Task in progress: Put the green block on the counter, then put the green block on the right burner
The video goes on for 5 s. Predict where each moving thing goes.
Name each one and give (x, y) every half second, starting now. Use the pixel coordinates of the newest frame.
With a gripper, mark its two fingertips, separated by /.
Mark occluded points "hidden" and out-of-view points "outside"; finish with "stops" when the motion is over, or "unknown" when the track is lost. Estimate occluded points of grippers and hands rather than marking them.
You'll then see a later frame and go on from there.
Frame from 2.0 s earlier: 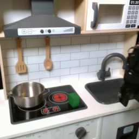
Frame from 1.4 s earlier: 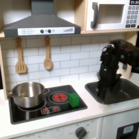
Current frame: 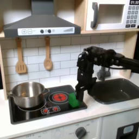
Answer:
green block: (74, 100) (74, 100) (74, 100) (74, 100) (74, 100) (74, 100) (73, 95) (69, 92) stops
gripper: (80, 100)/(88, 95) (74, 100)/(82, 95) (69, 101)/(78, 96) (68, 102)/(77, 98) (70, 103)/(76, 100) (72, 103)/(76, 100) (71, 97)/(75, 94) (66, 94)/(70, 92) (65, 96)/(70, 92) (64, 98)/(73, 93) (65, 95)/(73, 90)

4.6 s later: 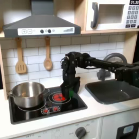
green block: (68, 91) (68, 91) (68, 91) (71, 88) (76, 84) (81, 79) (87, 82) (89, 86) (90, 90) (91, 95) (93, 99)
gripper: (64, 97)/(73, 92) (65, 95)/(73, 90) (63, 93)/(71, 89) (65, 93)/(70, 90) (67, 91)/(71, 88) (75, 83)/(79, 80) (84, 83)/(89, 81) (84, 89)/(88, 87) (85, 92)/(90, 90) (86, 98)/(91, 95) (88, 102)/(92, 100)

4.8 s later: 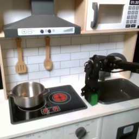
green block: (92, 99) (93, 100) (93, 100) (93, 100) (91, 98) (87, 93) (75, 93) (65, 96) (59, 97) (56, 99) (57, 97)
gripper: (88, 101)/(92, 99) (88, 103)/(93, 101) (86, 104)/(95, 101) (86, 103)/(94, 100) (88, 102)/(92, 101) (82, 94)/(87, 92) (70, 95)/(75, 93) (60, 98)/(64, 96) (52, 100)/(57, 97) (49, 102)/(57, 98) (50, 105)/(59, 100)

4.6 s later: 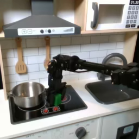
green block: (56, 99) (58, 96) (59, 93) (62, 90) (68, 85) (72, 84) (75, 86) (78, 87) (79, 87) stops
gripper: (49, 103)/(58, 98) (51, 105)/(58, 101) (53, 104)/(58, 101) (58, 93)/(62, 91) (63, 87)/(67, 85) (70, 88)/(74, 86) (72, 91)/(76, 89) (74, 91)/(78, 89) (76, 91)/(80, 89) (75, 92)/(83, 88) (76, 92)/(83, 88)

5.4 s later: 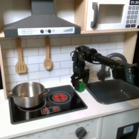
gripper: (74, 87)/(82, 83) (76, 82)/(84, 78) (82, 82)/(91, 77) (86, 83)/(95, 79) (82, 83)/(91, 80) (80, 85)/(89, 82) (78, 85)/(86, 81) (77, 85)/(84, 82) (76, 87)/(84, 83) (74, 90)/(82, 87) (73, 91)/(79, 89)

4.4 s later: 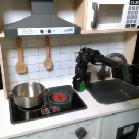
green block: (80, 87) (81, 85) (82, 83) (83, 81) (88, 81) (93, 82) (99, 83) (100, 88) (101, 93) (103, 96) (104, 99)
gripper: (75, 89)/(82, 86) (73, 91)/(80, 89) (74, 91)/(78, 89) (77, 87)/(82, 85) (86, 82)/(90, 80) (93, 85)/(97, 83) (94, 87)/(99, 85) (97, 90)/(102, 89) (96, 96)/(101, 94) (96, 100)/(101, 99) (100, 102)/(105, 102)

